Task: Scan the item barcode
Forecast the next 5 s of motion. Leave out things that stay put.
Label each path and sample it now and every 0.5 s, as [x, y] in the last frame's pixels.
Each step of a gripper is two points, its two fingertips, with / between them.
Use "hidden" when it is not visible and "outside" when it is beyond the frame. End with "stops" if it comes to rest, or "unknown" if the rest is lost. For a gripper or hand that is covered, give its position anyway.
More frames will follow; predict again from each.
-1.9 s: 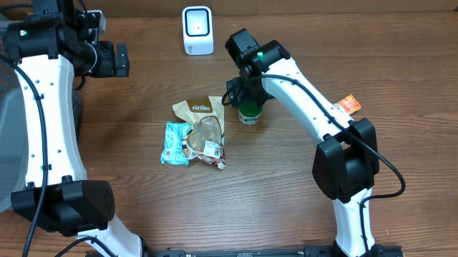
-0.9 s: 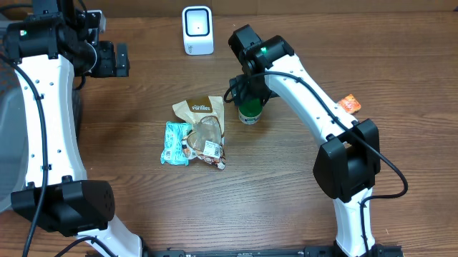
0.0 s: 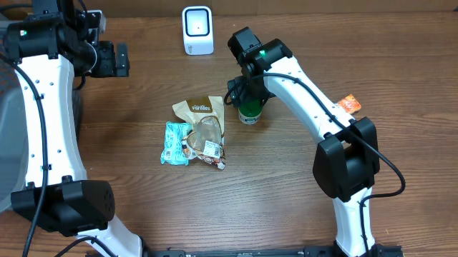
small jar with green lid: [250, 110] [252, 110] [248, 114] [236, 74] hidden hidden hidden [200, 9] hidden hidden hidden
robot's right gripper: [240, 101]/[270, 92] [242, 108]/[267, 100] [242, 110]/[261, 104] [228, 64]/[244, 65] [238, 44]/[248, 50] [197, 12]/[217, 3] [193, 6]/outside [196, 17]/[205, 0] [197, 17]/[205, 1] [197, 20]/[206, 3] [211, 23]/[230, 9]

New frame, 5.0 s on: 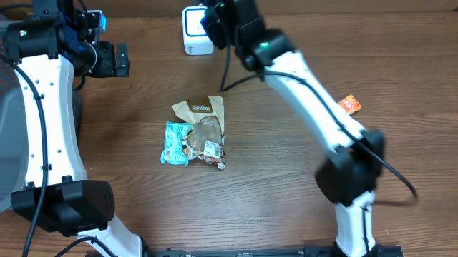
small jar with green lid: hidden [275, 91] [289, 103] [302, 101] [307, 99] stops
beige and brown snack pouch: [203, 131] [203, 131] [203, 131] [203, 131] [203, 131] [203, 131] [203, 131] [203, 131] [208, 130] [217, 129] [222, 129]
robot's right gripper: [211, 23]/[230, 9] [262, 76]/[282, 70] [280, 97]/[299, 94] [298, 94]/[317, 92] [300, 91]/[320, 90] [292, 83]/[326, 82] [243, 78]/[263, 78] [207, 122]/[213, 122] [202, 138]/[205, 138] [214, 137]/[216, 137] [222, 120]/[226, 120]

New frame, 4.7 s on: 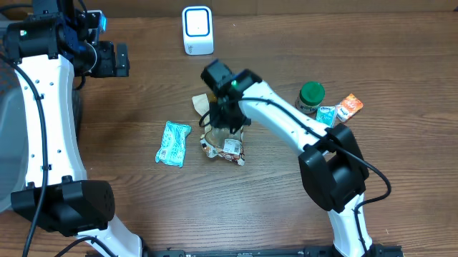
beige and brown snack pouch: [221, 128] [222, 130] [226, 127] [237, 106] [243, 96] [243, 101] [236, 133] [233, 146] stops
robot's right gripper: [223, 124]/[227, 124] [209, 122]/[213, 121] [206, 152]/[211, 150] [251, 135]/[258, 133] [252, 87]/[265, 86] [245, 76]/[257, 76] [222, 117]/[233, 113] [226, 116]/[236, 113] [260, 100]/[275, 99] [249, 150]/[261, 149] [257, 167]/[267, 167]

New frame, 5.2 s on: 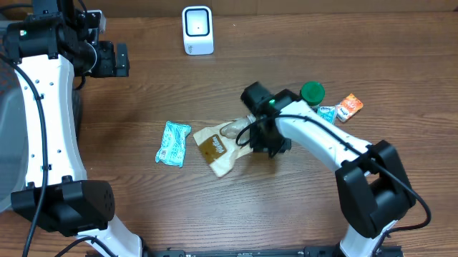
beige and brown snack pouch: [230, 141] [232, 135] [233, 129] [235, 124] [235, 124] [237, 123] [234, 129] [233, 133] [234, 133] [226, 136] [225, 136]
robot's left gripper: [89, 68]/[129, 66] [89, 68]/[129, 66] [89, 68]/[129, 66] [89, 68]/[129, 66] [114, 59]/[129, 55] [144, 58]/[145, 58] [180, 70]/[180, 70] [218, 99]/[218, 99] [226, 125]/[226, 125] [215, 129]/[215, 129] [204, 132]/[204, 132]
robot's right gripper: [261, 147]/[272, 147] [239, 105]/[257, 101] [245, 116]/[259, 114] [248, 116]/[262, 116] [249, 112]/[261, 113] [268, 110]/[277, 112] [249, 106]/[257, 107] [255, 105]/[264, 107] [251, 113]/[262, 115] [249, 116]/[260, 118] [249, 116]/[260, 118]

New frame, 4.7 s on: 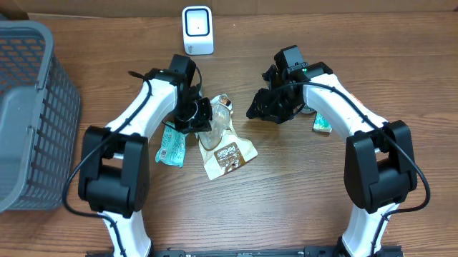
beige and brown snack pouch: [223, 137] [227, 136] [231, 134] [232, 134] [233, 134] [237, 133] [237, 133] [236, 134] [236, 130] [238, 122] [237, 104]
robot's left gripper: [211, 128]/[211, 128] [204, 133]/[204, 133] [210, 134]/[210, 134] [220, 131]/[221, 131] [221, 129]/[222, 129] [222, 136]/[222, 135] [222, 136]/[222, 135] [222, 135]/[222, 135] [221, 135]/[221, 135] [193, 102]/[193, 102] [121, 103]/[142, 96]
robot's right gripper: [249, 116]/[260, 118] [249, 116]/[261, 118] [249, 116]/[261, 118] [250, 117]/[263, 119] [250, 116]/[263, 119] [249, 116]/[264, 119] [242, 126]/[259, 129] [238, 139]/[249, 141] [241, 135]/[241, 136] [247, 125]/[247, 125] [248, 113]/[248, 113]

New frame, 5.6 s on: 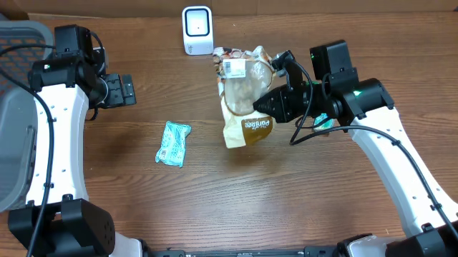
beige and brown snack pouch: [245, 96] [236, 25] [225, 25] [216, 25] [216, 24] [218, 24] [219, 19] [247, 33] [322, 71] [343, 104] [350, 99]
robot's left gripper: [93, 102]/[131, 96] [91, 93]/[129, 87] stops
robot's right gripper: [257, 106]/[257, 106] [248, 32]/[248, 32] [233, 10]/[233, 10] [230, 28]/[230, 28] [230, 28]/[230, 28] [229, 30]/[229, 30] [233, 28]/[233, 28] [264, 61]/[264, 61] [332, 85]/[332, 85] [348, 113]/[348, 113] [353, 109]/[355, 110]

